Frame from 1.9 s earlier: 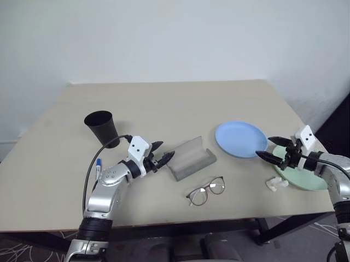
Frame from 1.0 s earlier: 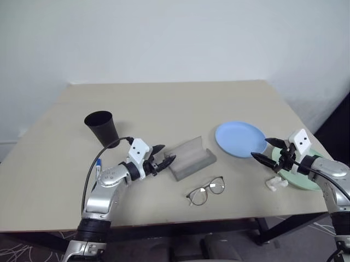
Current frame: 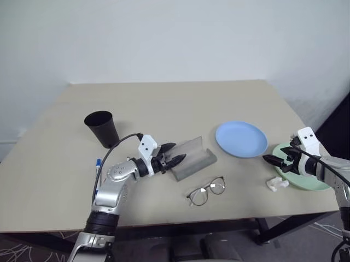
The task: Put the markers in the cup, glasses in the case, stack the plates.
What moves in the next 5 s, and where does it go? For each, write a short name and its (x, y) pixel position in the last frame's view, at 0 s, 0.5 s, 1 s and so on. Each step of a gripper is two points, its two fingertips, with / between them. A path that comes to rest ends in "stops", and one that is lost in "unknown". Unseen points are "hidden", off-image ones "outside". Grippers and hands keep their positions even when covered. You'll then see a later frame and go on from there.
green plate: (301, 168) (303, 167) (299, 157) (275, 134) (253, 126) (248, 136) (245, 137) stops
crumpled white tissue: (277, 184) (279, 184) (279, 184) (279, 184) (281, 185) (281, 185) (281, 185) (281, 185) (281, 185) (283, 184) (281, 177)
left gripper: (176, 144)/(186, 154) (185, 148)/(194, 161) (187, 148)/(196, 161) (184, 145)/(194, 157) (182, 142)/(192, 154) (181, 140)/(191, 152) (182, 140)/(192, 151) (183, 140)/(193, 152) (184, 141)/(194, 152) (184, 141)/(194, 152) (186, 147)/(196, 160)
right gripper: (280, 149)/(262, 156) (278, 160)/(264, 167) (272, 159)/(270, 164) (259, 142)/(256, 146) (243, 138)/(240, 141) (237, 145)/(234, 150) (240, 143)/(234, 156) (257, 155)/(255, 168) (270, 166)/(271, 180) (277, 177)/(278, 187) (278, 174)/(278, 179)

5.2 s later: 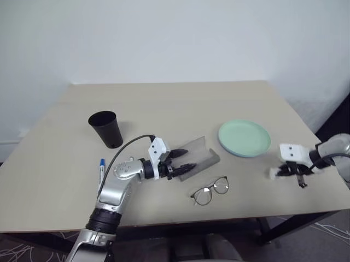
crumpled white tissue: (278, 173) (268, 152) (259, 143) (254, 138) stops
eyeglasses: (211, 191) (212, 191) (212, 191) (212, 190) (213, 190) (213, 190) (212, 190) (213, 190) (212, 190) (213, 190) (213, 182)
left gripper: (188, 151)/(197, 164) (189, 151)/(197, 165) (190, 148)/(198, 162) (187, 144)/(197, 157) (184, 142)/(193, 154) (196, 156)/(203, 171) (211, 163)/(217, 178) (210, 166)/(215, 180) (211, 169)/(217, 182) (209, 179)/(213, 191) (210, 173)/(213, 182)
right gripper: (277, 169)/(276, 174) (266, 146)/(262, 156) (257, 133)/(251, 148) (248, 124)/(242, 143) (237, 141)/(237, 164) (238, 145)/(238, 167) (236, 143)/(235, 165) (232, 146)/(231, 166) (236, 155)/(234, 175) stops

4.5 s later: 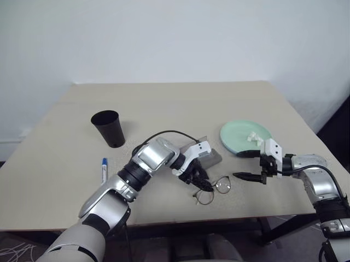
eyeglasses: (213, 190) (213, 182) (214, 174) (210, 152) (199, 145) (199, 156) (200, 163) (203, 167) stops
gray glasses case: (196, 158) (196, 158) (196, 158) (196, 158) (197, 159) (197, 159) (199, 159) (203, 162) stops
left gripper: (209, 179)/(213, 191) (210, 173)/(213, 182) (212, 167)/(214, 173) (209, 148)/(211, 150) (199, 141)/(200, 144) (200, 152)/(201, 155) (201, 160)/(202, 162) (203, 165)/(205, 168) (204, 163)/(206, 168) (204, 145)/(208, 155) (194, 126)/(195, 129)

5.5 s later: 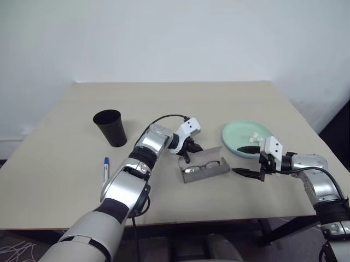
green plate: (248, 139) (249, 139) (250, 139) (251, 140) (251, 140) (251, 140) (252, 140) (251, 140) (251, 140) (252, 140) (255, 141)
gray glasses case: (204, 164) (205, 167) (206, 169) (207, 170) (207, 170) (208, 170) (208, 170) (207, 170) (207, 170) (208, 171) (210, 171)
left gripper: (202, 149)/(203, 152) (195, 143)/(197, 146) (185, 133)/(187, 137) (175, 123)/(177, 127) (142, 142)/(154, 142) (132, 153)/(151, 154) (129, 161)/(148, 161) (129, 168)/(144, 168) (139, 160)/(143, 160) (134, 117)/(139, 118) (117, 93)/(122, 94)

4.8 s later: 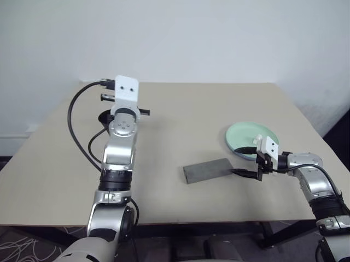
green plate: (253, 140) (259, 142) (261, 143) (260, 143) (260, 143) (261, 143) (262, 143) (264, 144) stops
crumpled white tissue: (260, 141) hidden hidden hidden hidden hidden hidden (273, 145) stops
gray glasses case: (208, 171) (213, 172) (215, 172) (213, 172) (213, 172) (214, 172) (215, 172) (216, 172) stops
thin white marker: hidden (109, 95) hidden hidden (102, 146) (103, 146) stops
left gripper: (124, 93)/(129, 93) (107, 94)/(112, 94) (100, 96)/(121, 96) (88, 101)/(109, 100) (83, 125)/(104, 125) (91, 144)/(110, 145) (93, 148)/(112, 149) (97, 148)/(107, 149) (99, 145)/(104, 145) (95, 143)/(108, 143) (97, 147)/(112, 146)

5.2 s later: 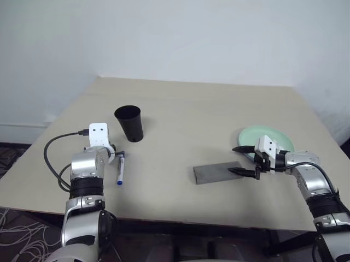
thin white marker: (106, 145) (103, 117) (103, 88) (127, 84) hidden hidden hidden hidden hidden hidden hidden
blue-capped marker: (121, 168) (122, 168) (122, 168) (122, 168) hidden hidden hidden (122, 167) (126, 163) (138, 138) (139, 83)
left gripper: (101, 150)/(113, 148) (101, 126)/(106, 126) (102, 101)/(106, 101) (124, 95)/(130, 96) (116, 91)/(134, 92) (109, 92)/(135, 93) (106, 119)/(129, 117) (112, 151)/(130, 149) (123, 159)/(130, 159) (137, 131)/(142, 131) (139, 74)/(145, 75)

